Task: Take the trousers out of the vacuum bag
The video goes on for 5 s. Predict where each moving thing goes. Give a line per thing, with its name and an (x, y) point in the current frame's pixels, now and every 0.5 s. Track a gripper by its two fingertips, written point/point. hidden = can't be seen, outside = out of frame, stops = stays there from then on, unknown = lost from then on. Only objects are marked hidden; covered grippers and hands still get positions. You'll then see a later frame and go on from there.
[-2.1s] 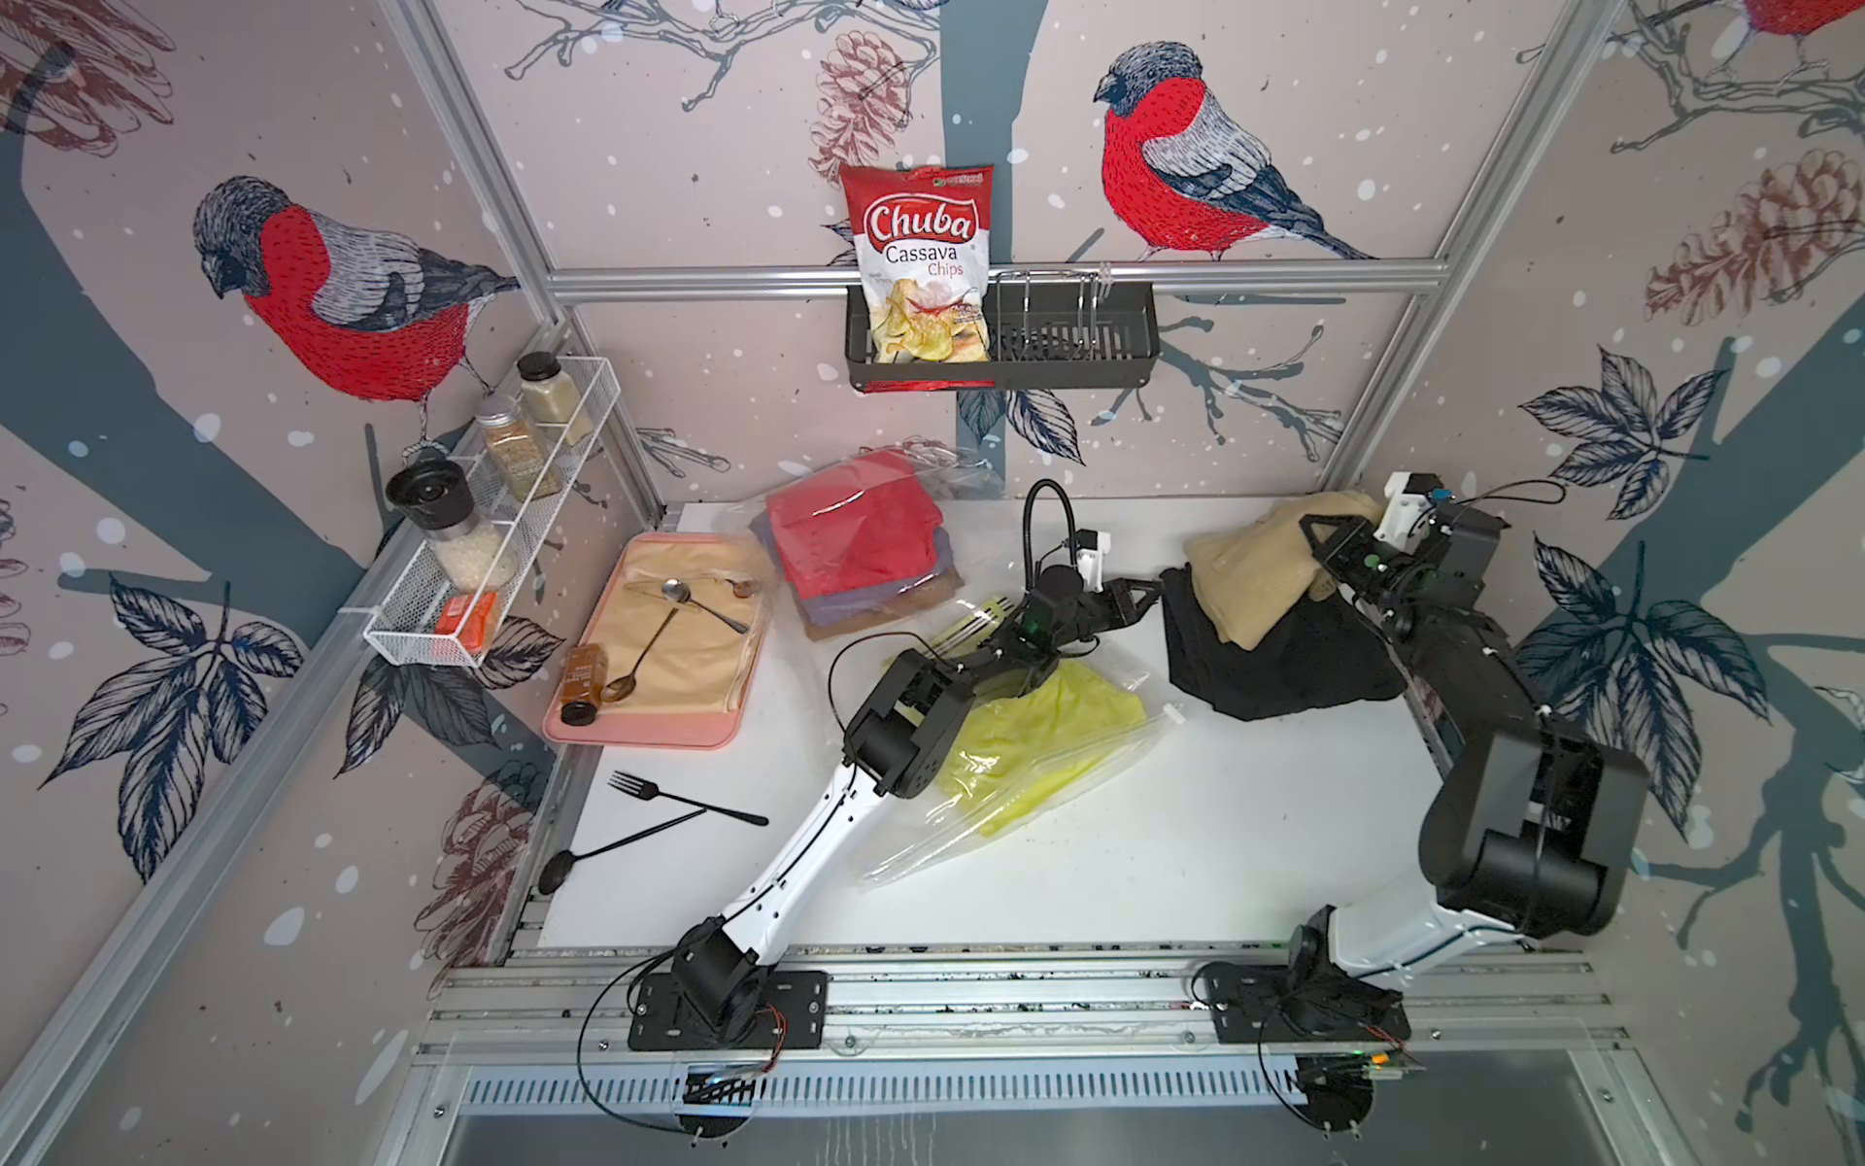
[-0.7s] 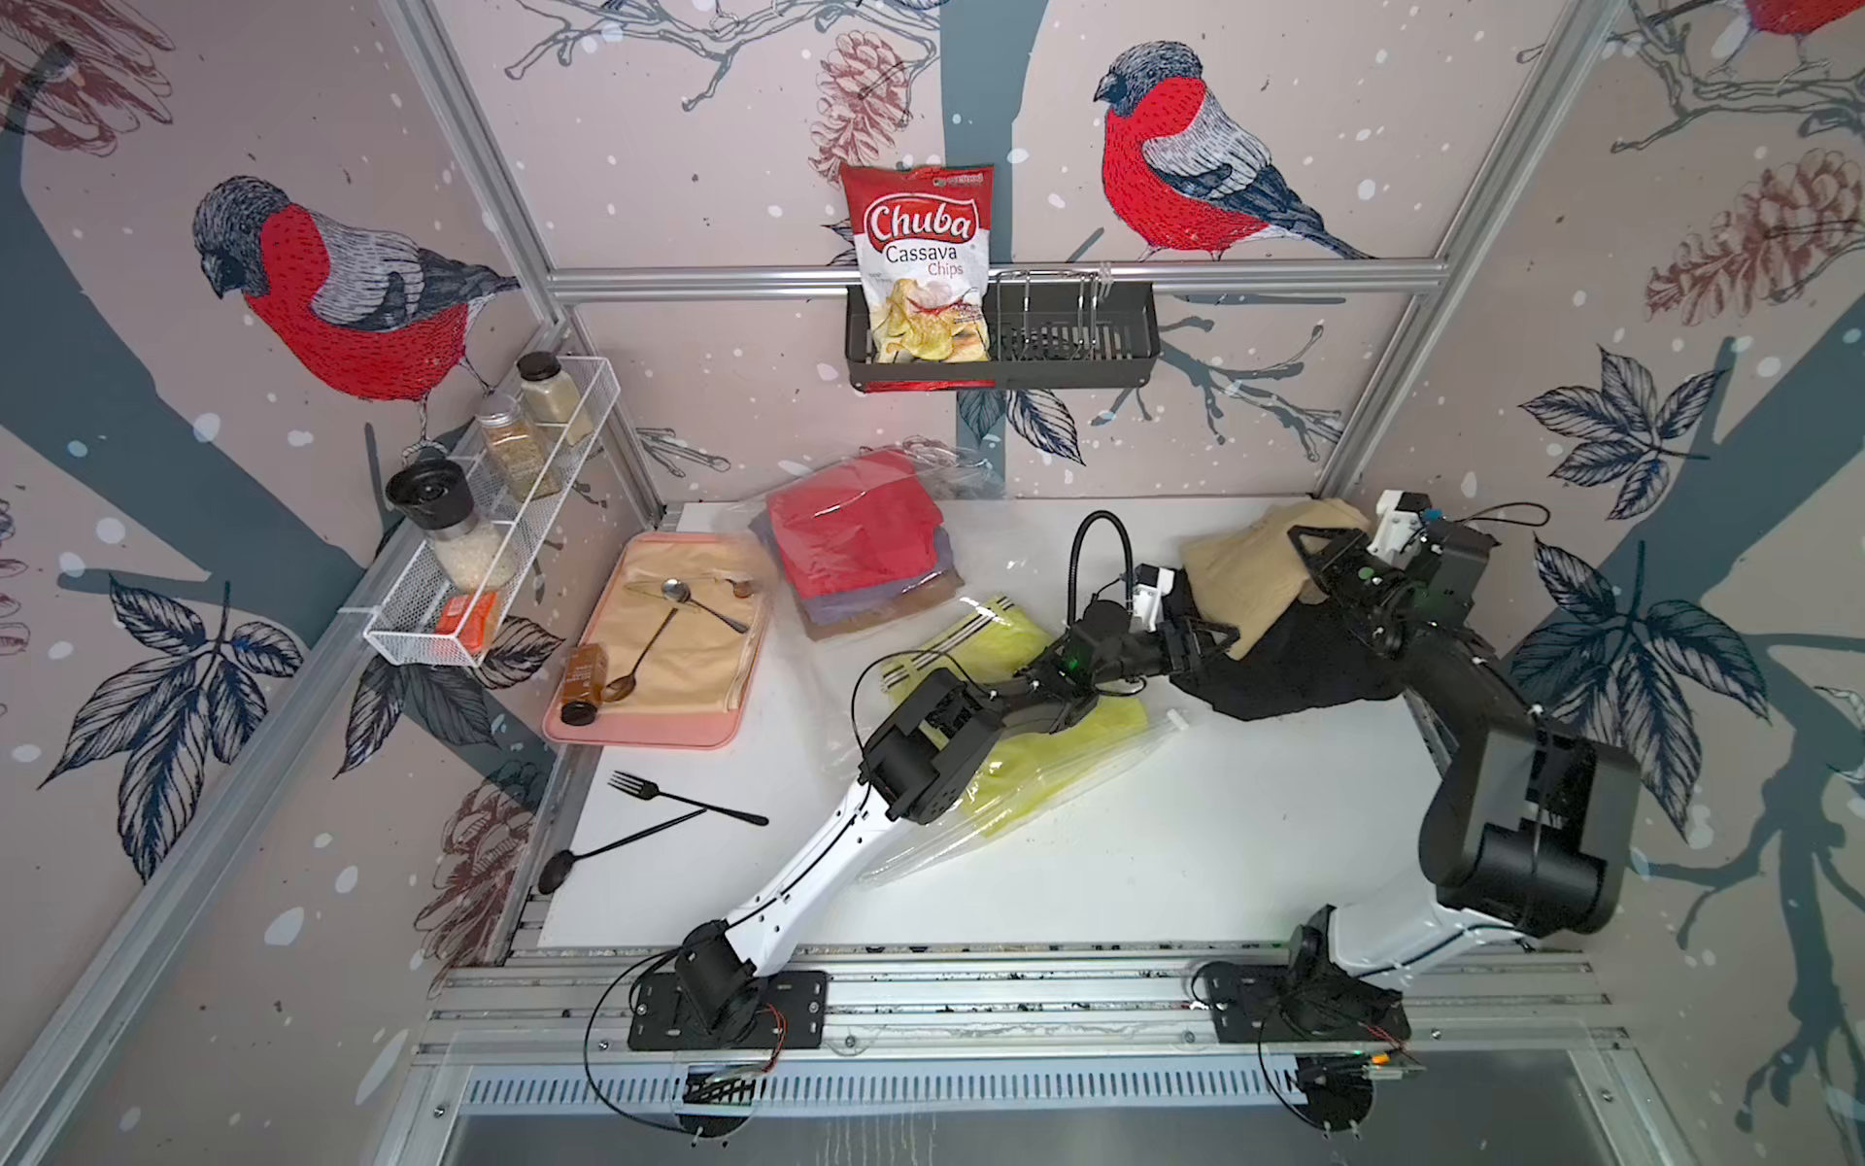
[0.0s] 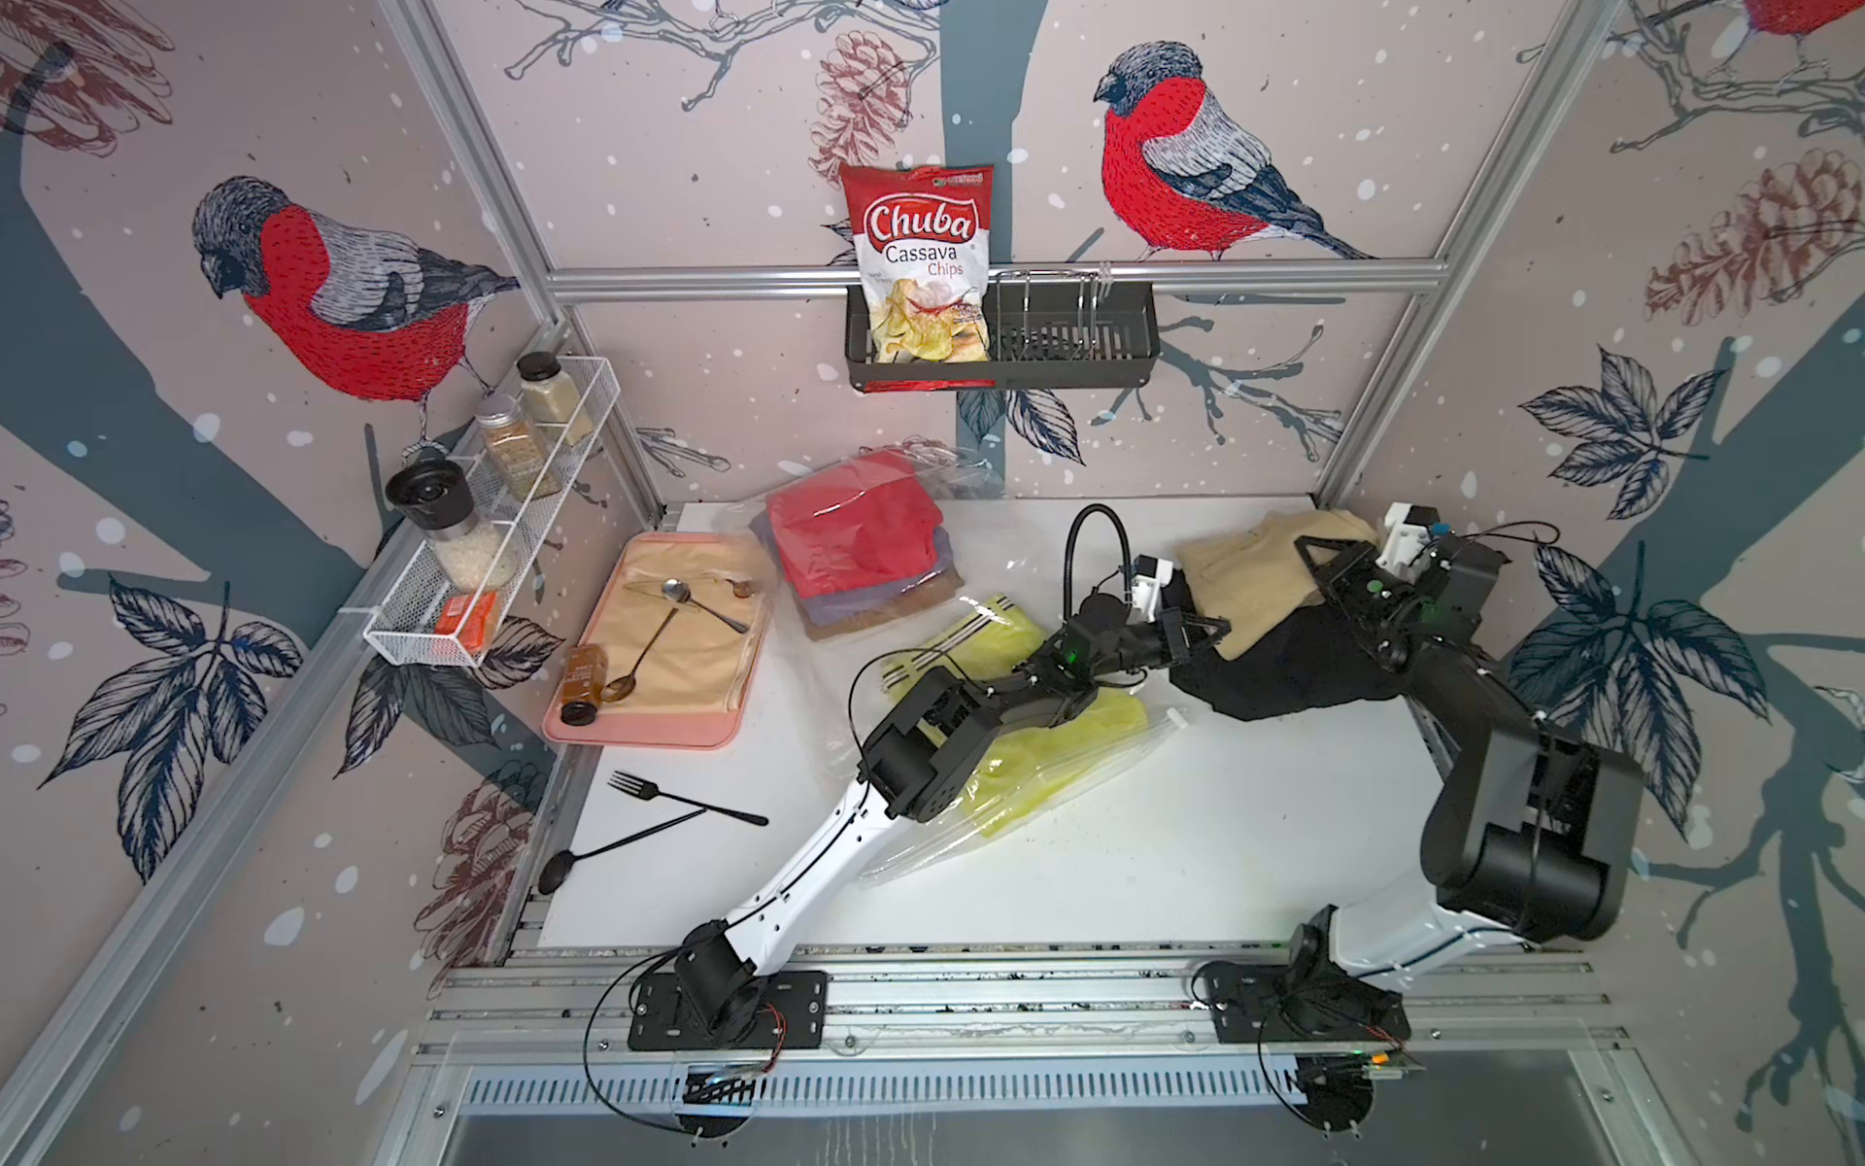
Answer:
robot's left gripper: (1226, 626)/(1227, 626) (1217, 603)/(1219, 603) (1194, 652)/(1196, 652) (1189, 648)/(1191, 647) (1191, 649)/(1193, 649) (1193, 653)/(1195, 653) (1203, 650)/(1205, 650) (1218, 658)/(1220, 658) (1210, 646)/(1211, 646) (1209, 624)/(1211, 624) (1191, 631)/(1192, 630)
robot's right gripper: (1298, 540)/(1301, 545) (1296, 563)/(1300, 568) (1289, 612)/(1299, 625) (1296, 599)/(1311, 643) (1288, 600)/(1284, 647) (1303, 577)/(1289, 622) (1339, 551)/(1341, 597) (1334, 582)/(1338, 626) (1322, 598)/(1323, 606) (1313, 538)/(1316, 544) (1298, 583)/(1303, 588)

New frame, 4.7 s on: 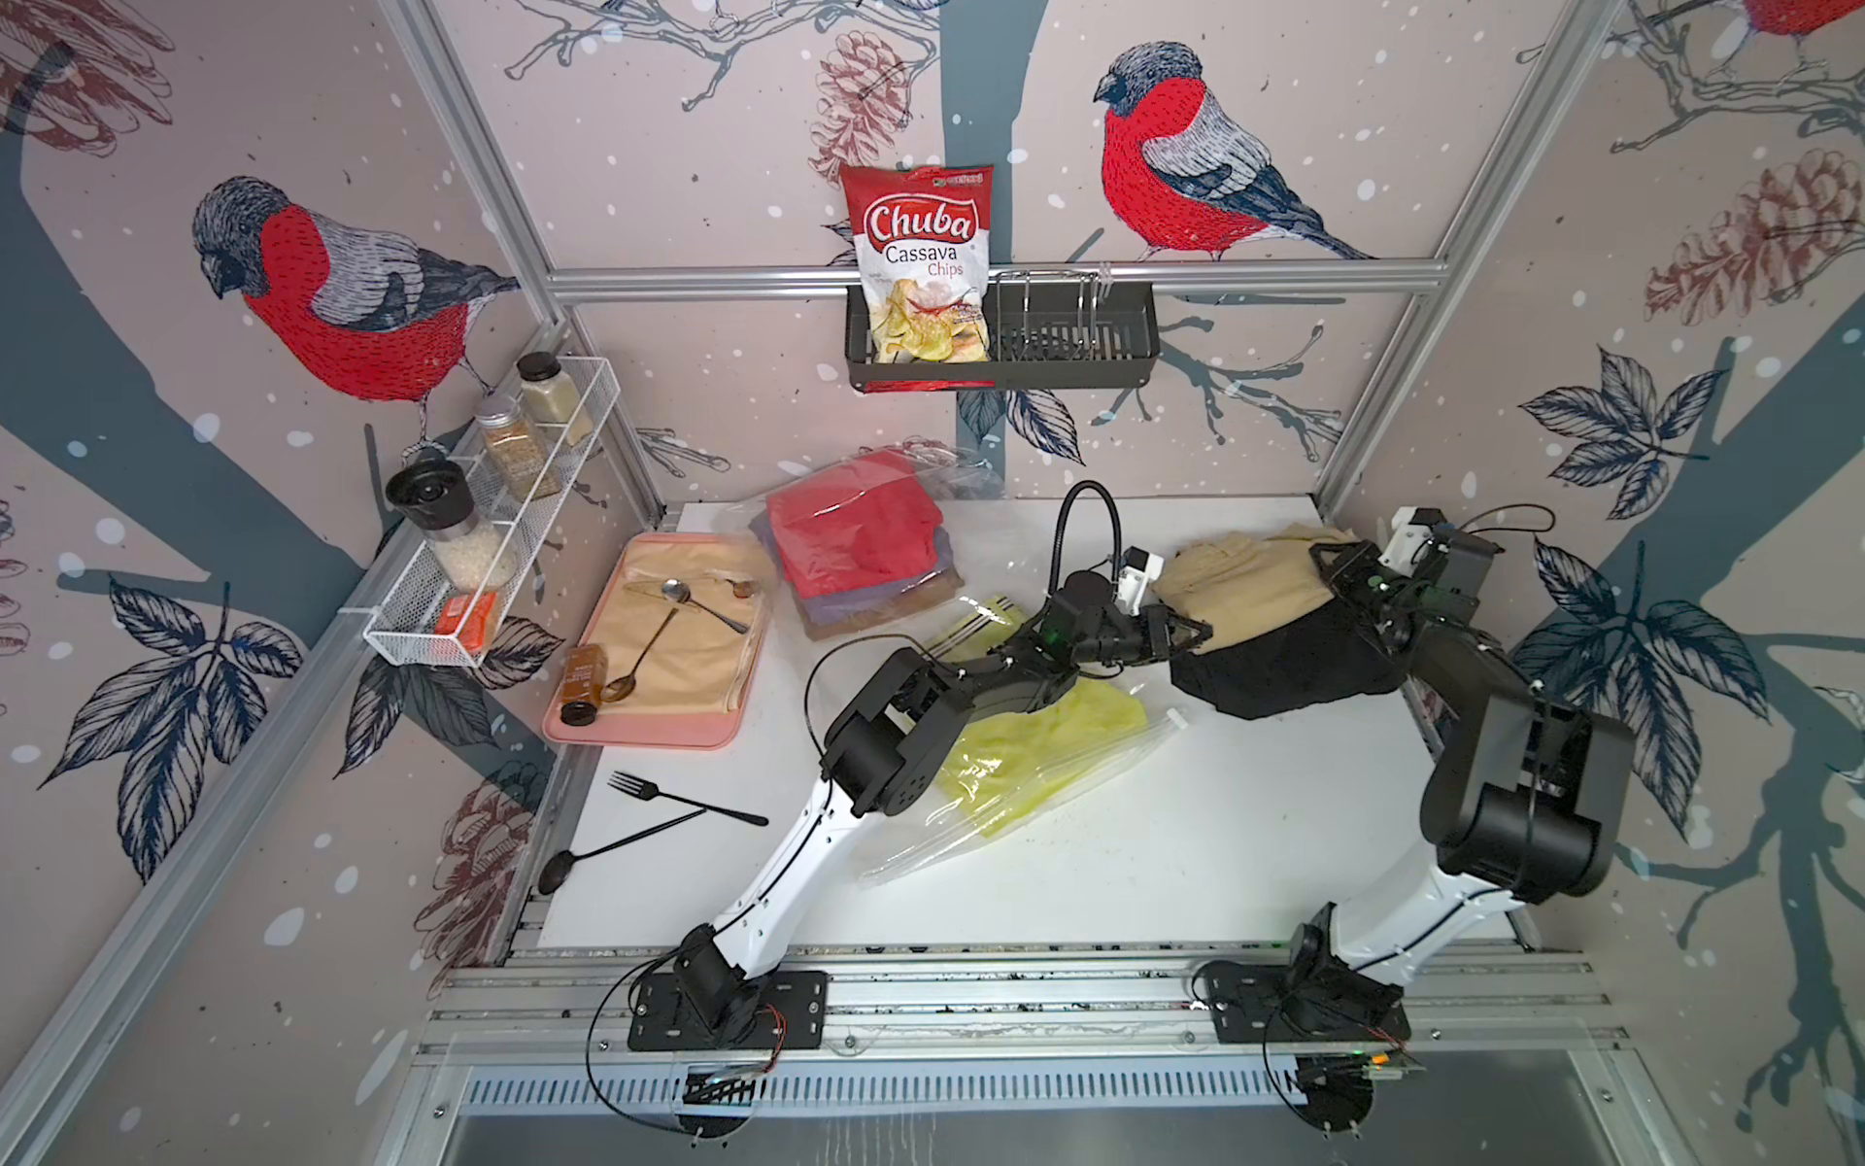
tan trousers: (1256, 586) (1241, 593) (1227, 600) (1227, 606) (1221, 618) (1218, 618) (1250, 609) (1293, 594) (1321, 595) (1313, 609) (1311, 616)
black trousers: (1273, 638) (1268, 637) (1262, 635) (1262, 635) (1256, 635) (1256, 635) (1288, 634) (1324, 627) (1327, 627) (1316, 629) (1311, 630)
robot's left gripper: (1208, 632)/(1209, 631) (1176, 616)/(1178, 616) (1155, 611)/(1157, 611) (1141, 618)/(1143, 618) (1124, 621)/(1155, 613) (1117, 612)/(1152, 603) (1119, 617)/(1153, 608) (1133, 625)/(1166, 617) (1146, 637)/(1179, 630) (1154, 648)/(1188, 642) (1154, 653)/(1187, 647)
robot's right gripper: (1314, 547)/(1318, 553) (1282, 599)/(1285, 605) (1263, 620)/(1267, 627) (1311, 625)/(1328, 666) (1289, 613)/(1303, 655) (1269, 623)/(1285, 647) (1318, 587)/(1323, 591) (1353, 574)/(1358, 578) (1394, 564)/(1399, 568) (1355, 564)/(1402, 595) (1349, 590)/(1414, 630)

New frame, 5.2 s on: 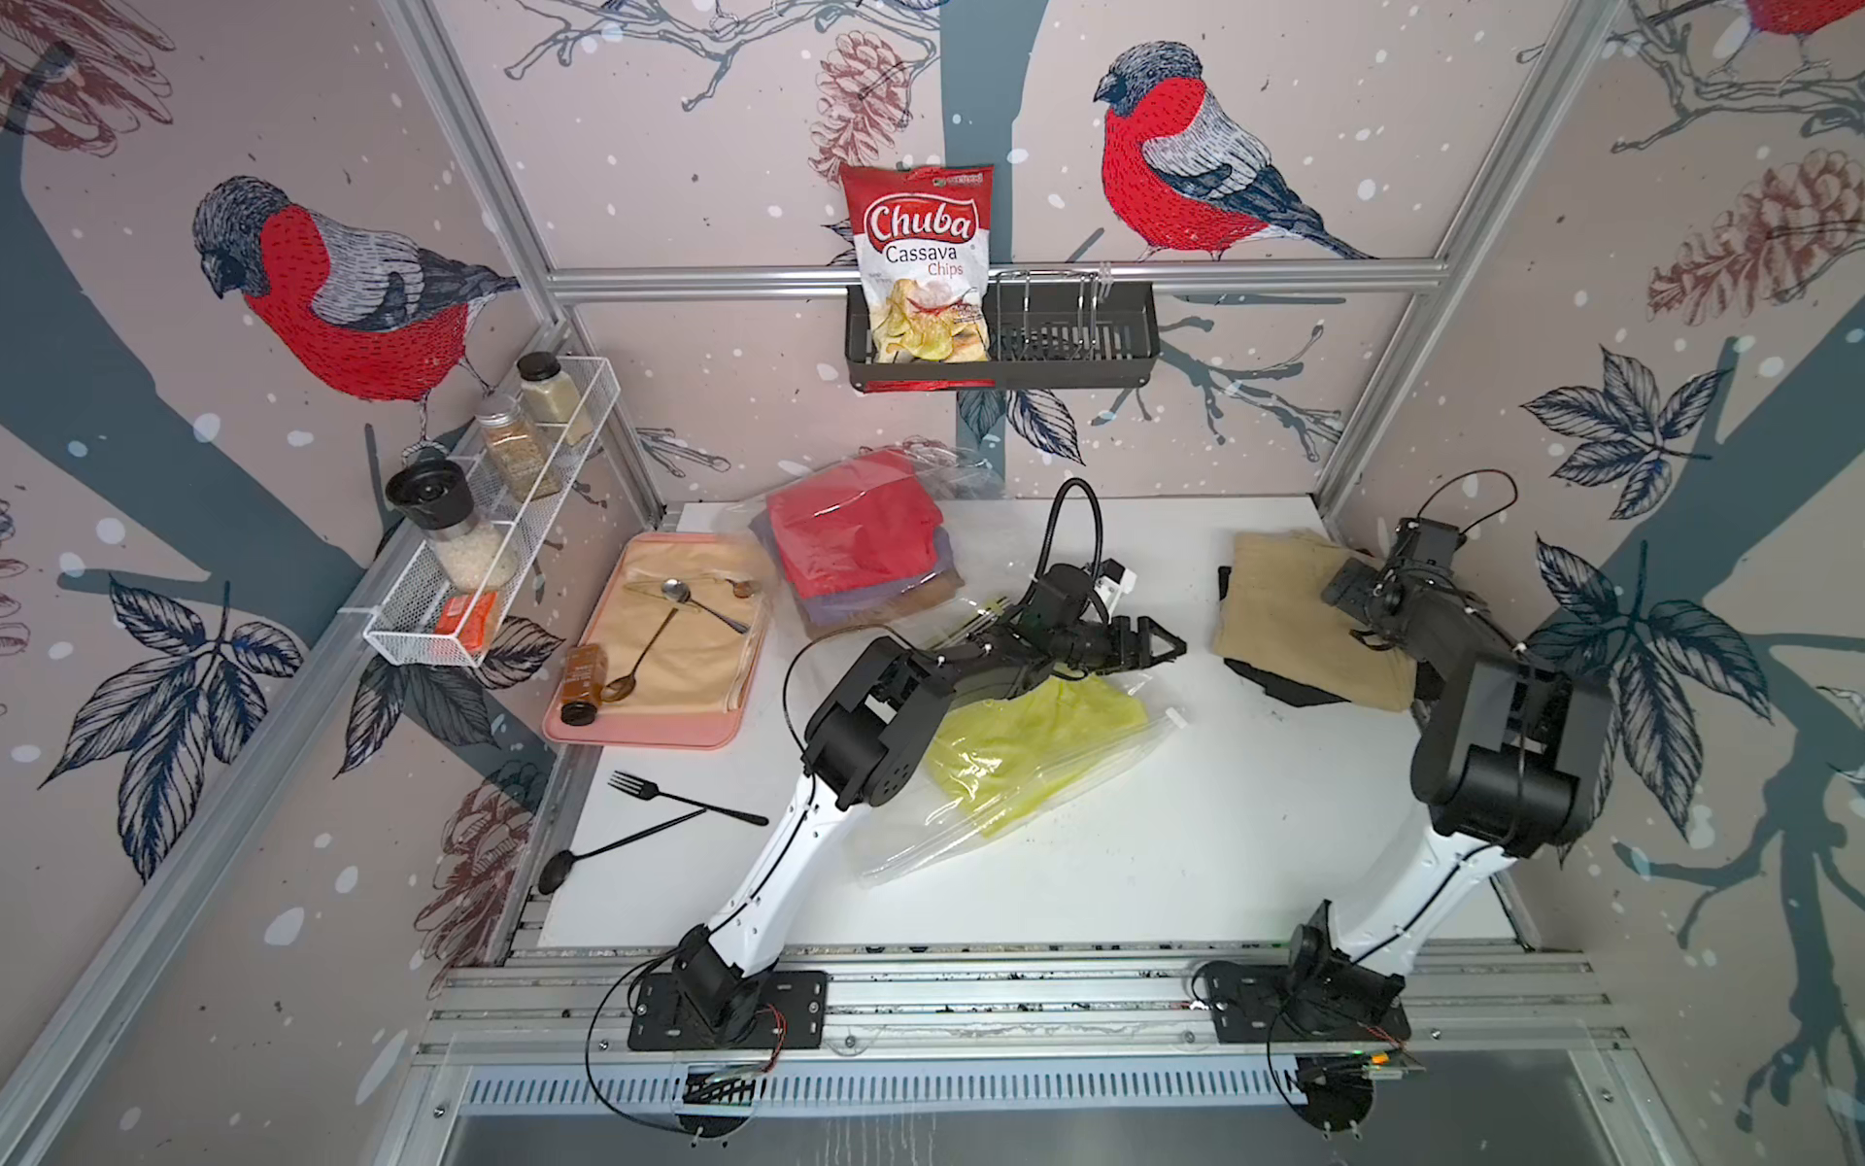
tan trousers: (1311, 618) (1273, 617) (1235, 616) (1212, 615) (1212, 615) (1215, 615) (1218, 615) (1218, 615) (1233, 615) stops
black trousers: (1308, 630) (1282, 627) (1255, 625) (1239, 624) stops
robot's left gripper: (1153, 655)/(1186, 649) (1147, 657)/(1181, 651) (1121, 644)/(1154, 637) (1114, 598)/(1152, 597) (1112, 584)/(1152, 585) (1100, 602)/(1139, 603) (1100, 611)/(1138, 610) (1101, 609)/(1138, 609) (1101, 607)/(1138, 607) (1108, 610)/(1145, 610) (1113, 631)/(1157, 636)
robot's right gripper: (1342, 590)/(1405, 629) (1304, 612)/(1366, 645) (1221, 614)/(1278, 642) (1270, 590)/(1327, 625) (1232, 570)/(1278, 589) (1222, 560)/(1269, 575) (1215, 559)/(1250, 568) (1227, 560)/(1230, 560) (1293, 550)/(1297, 552) (1305, 545)/(1309, 548) (1309, 560)/(1359, 598)

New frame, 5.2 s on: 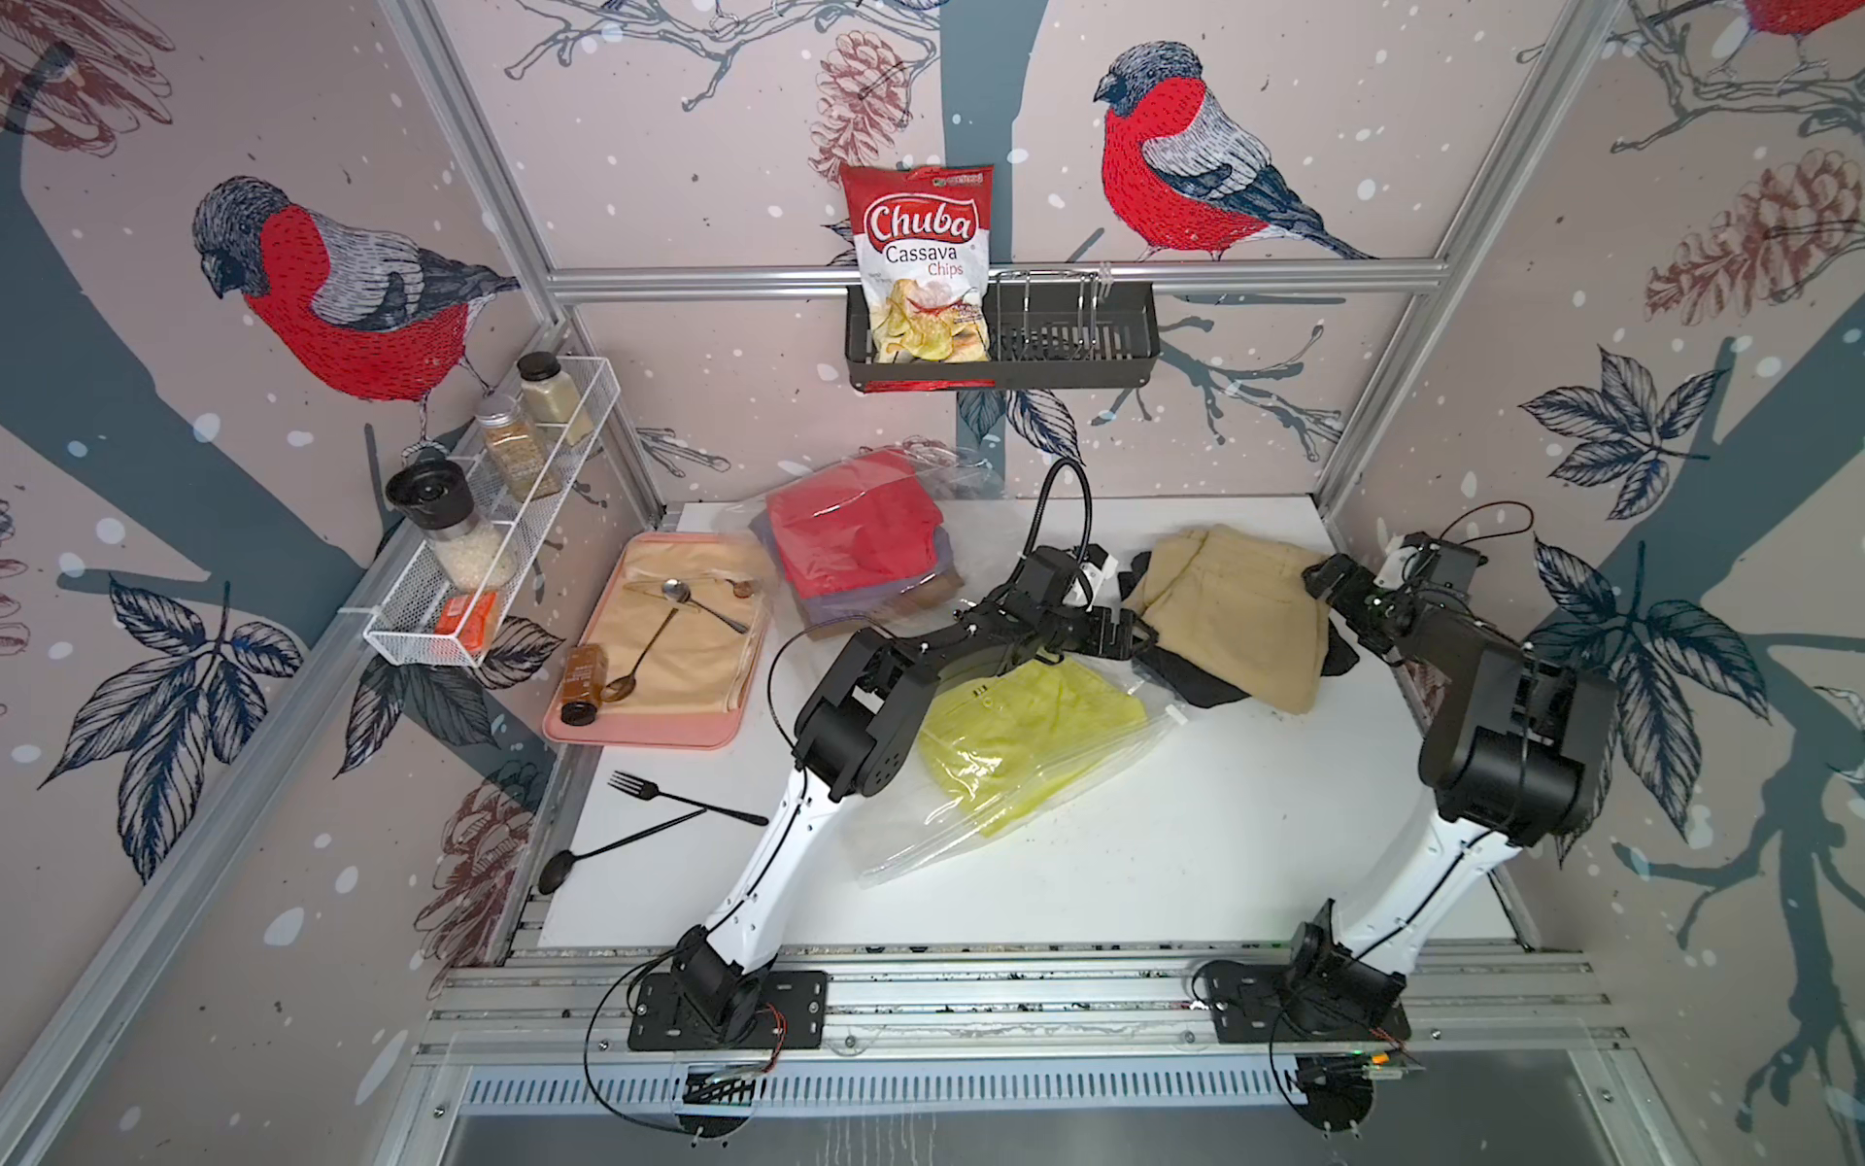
robot's left gripper: (1112, 633)/(1157, 639) (1127, 628)/(1162, 627) (1140, 626)/(1168, 621) (1161, 615)/(1163, 615) (1197, 621)/(1200, 620) (1189, 659)/(1191, 658) (1189, 665)/(1202, 662) (1189, 666)/(1204, 663) (1194, 670)/(1200, 669) (1206, 685)/(1215, 684) (1174, 665)/(1191, 661)
robot's right gripper: (1304, 573)/(1350, 611) (1301, 576)/(1317, 590) (1303, 579)/(1306, 583) (1304, 551)/(1307, 554) (1284, 498)/(1288, 501) (1280, 539)/(1296, 549) (1291, 550)/(1331, 579) (1305, 626)/(1350, 670) (1311, 632)/(1320, 643) (1325, 618)/(1329, 622) (1353, 617)/(1385, 653)

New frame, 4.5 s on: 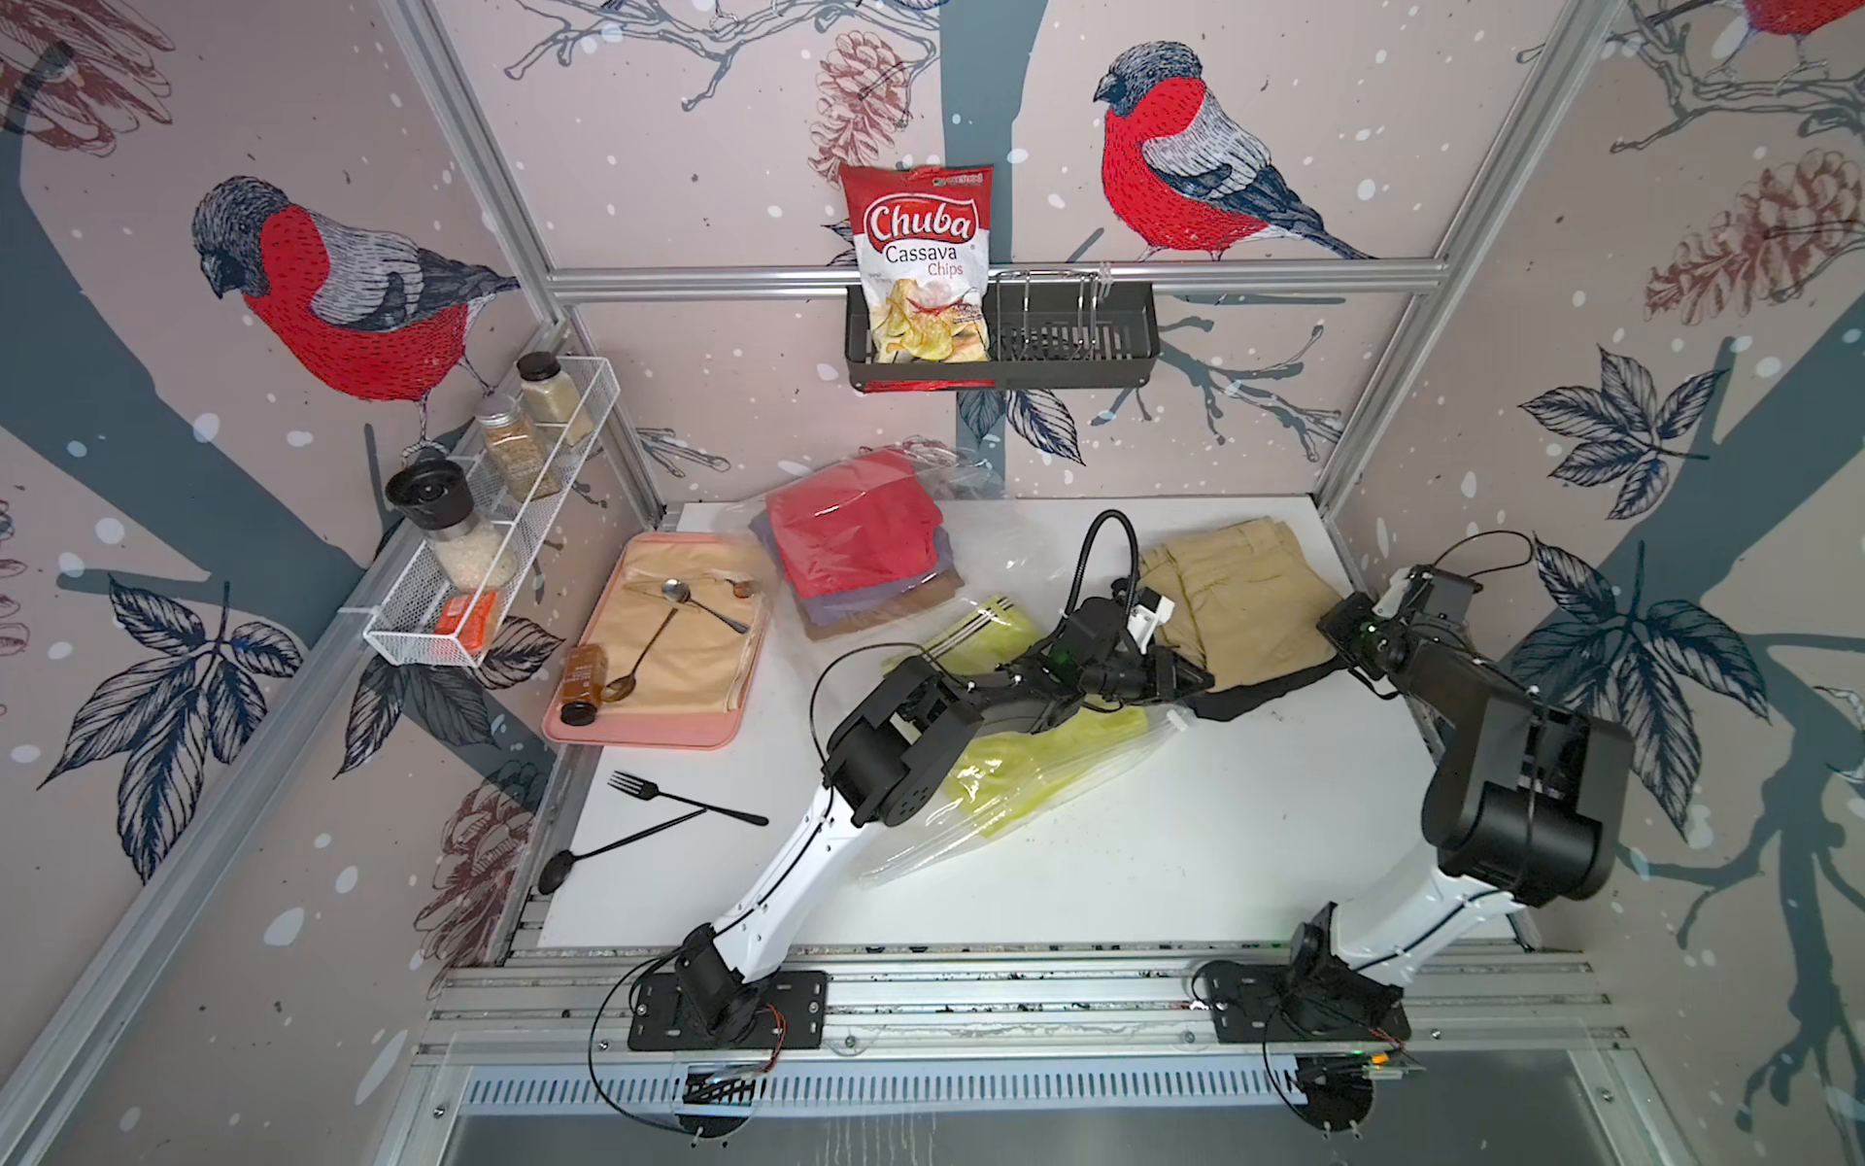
robot's left gripper: (1206, 685)/(1215, 684) (1174, 665)/(1191, 661) (1154, 630)/(1171, 627) (1093, 617)/(1113, 615) (1087, 623)/(1107, 621) (1074, 623)/(1095, 622) (1064, 625)/(1086, 623) (1061, 627)/(1084, 625) (1060, 630)/(1082, 628) (1040, 610)/(1084, 615) (1003, 686)/(1066, 716)
robot's right gripper: (1325, 618)/(1329, 622) (1353, 617)/(1385, 653) (1223, 550)/(1274, 574) (1182, 629)/(1241, 643) (1197, 642)/(1263, 652) (1179, 554)/(1240, 561) (1184, 566)/(1208, 567) (1178, 559)/(1183, 559) (1144, 575)/(1189, 574) (1162, 583)/(1227, 594) (1149, 649)/(1197, 665)

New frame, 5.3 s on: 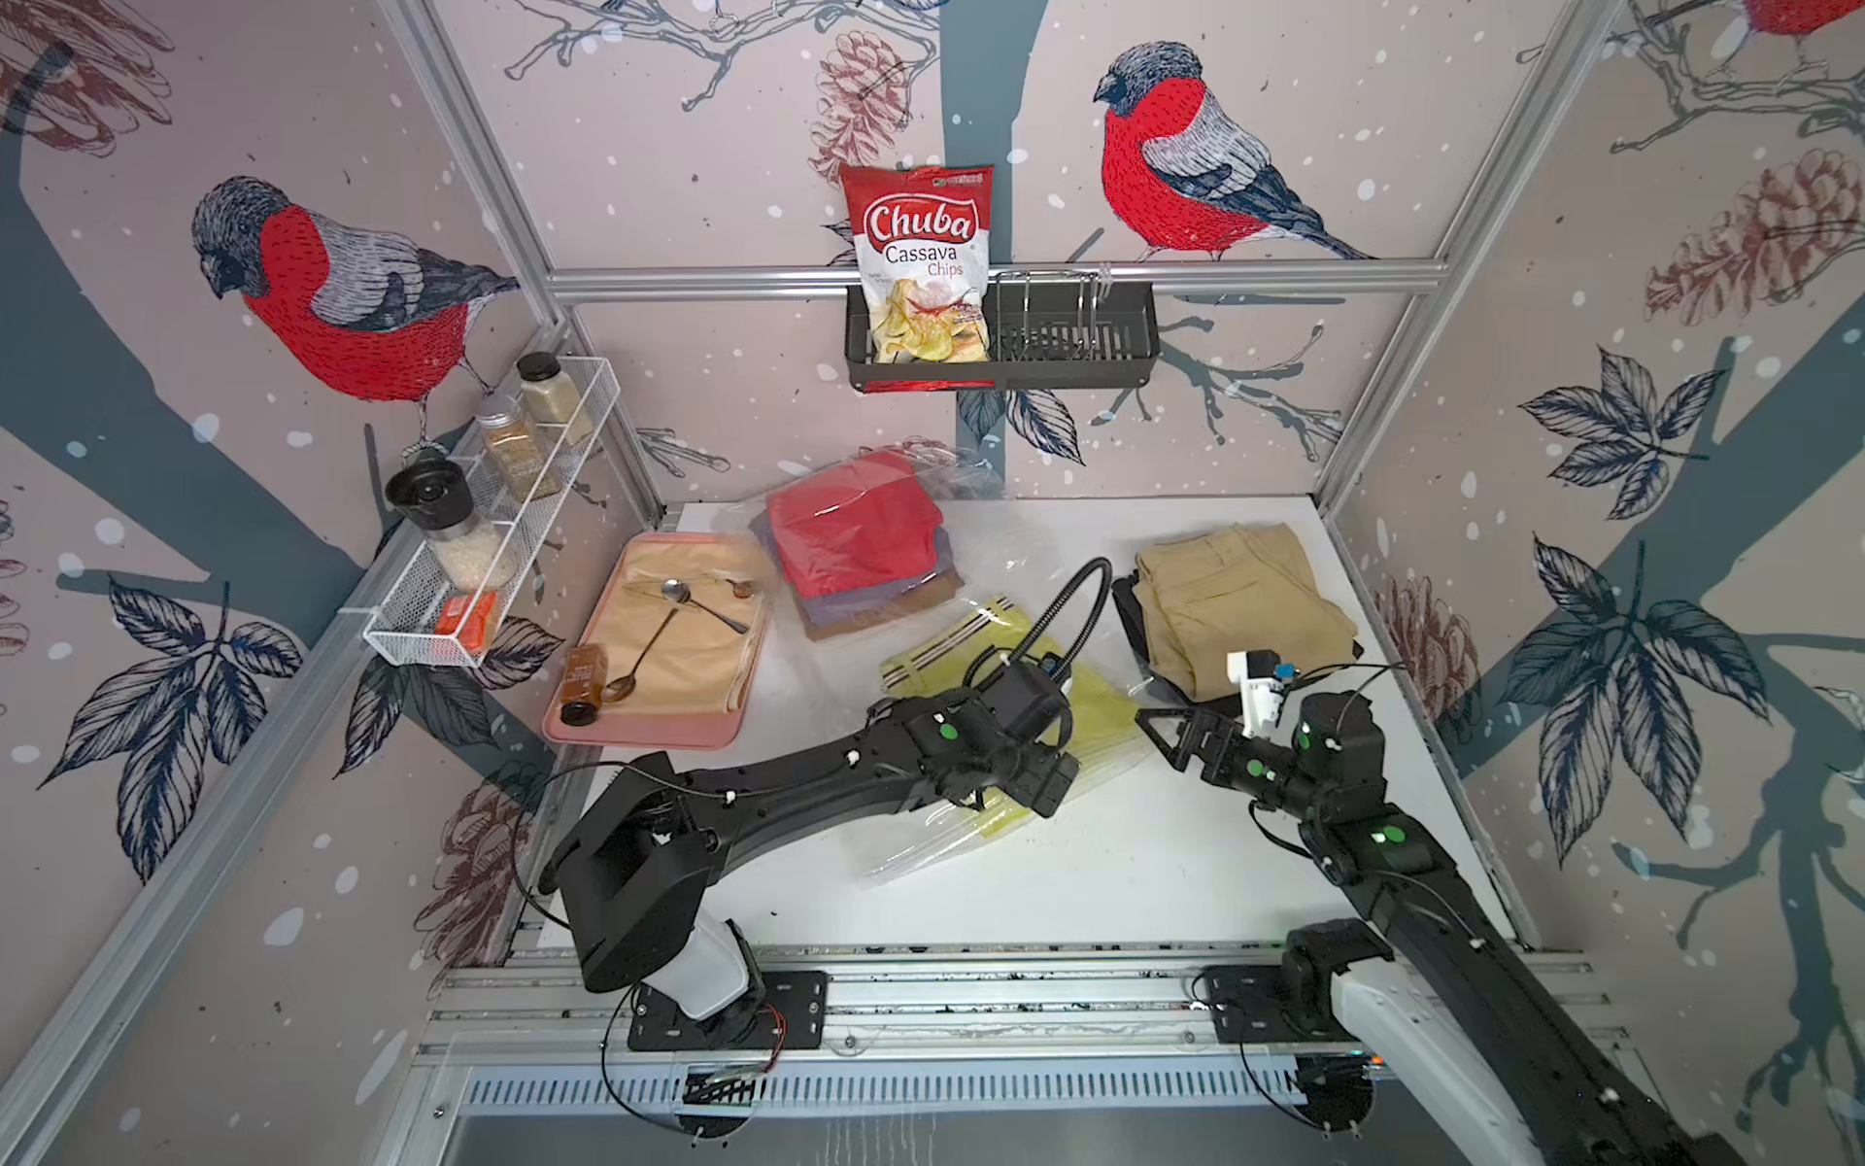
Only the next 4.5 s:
yellow trousers: (1014, 717) (1014, 717) (1014, 717) (1014, 717) (1014, 717) (1014, 717) (1014, 717) (1014, 717) (1016, 720) (1039, 746)
clear vacuum bag: (985, 729) (979, 717) (971, 694) (968, 680) (966, 679) (965, 679) (965, 679) (965, 679) (957, 674) (951, 671)
robot's left gripper: (1002, 731)/(1065, 775) (1008, 733)/(1049, 767) (1038, 708)/(1040, 709) (1053, 688)/(1054, 689) (1050, 688)/(1052, 688) (1050, 690)/(1052, 690) (1047, 694)/(1049, 695) (1045, 695)/(1047, 696) (1036, 691)/(1038, 692) (1030, 681)/(1031, 682)
robot's right gripper: (1139, 716)/(1176, 728) (1143, 748)/(1174, 760) (1130, 781)/(1142, 797) (1111, 759)/(1123, 777) (1089, 744)/(1105, 769) (1073, 750)/(1090, 777) (1055, 748)/(1070, 774) (1045, 745)/(1054, 768) (1053, 746)/(1053, 747) (1076, 767)/(1077, 770)

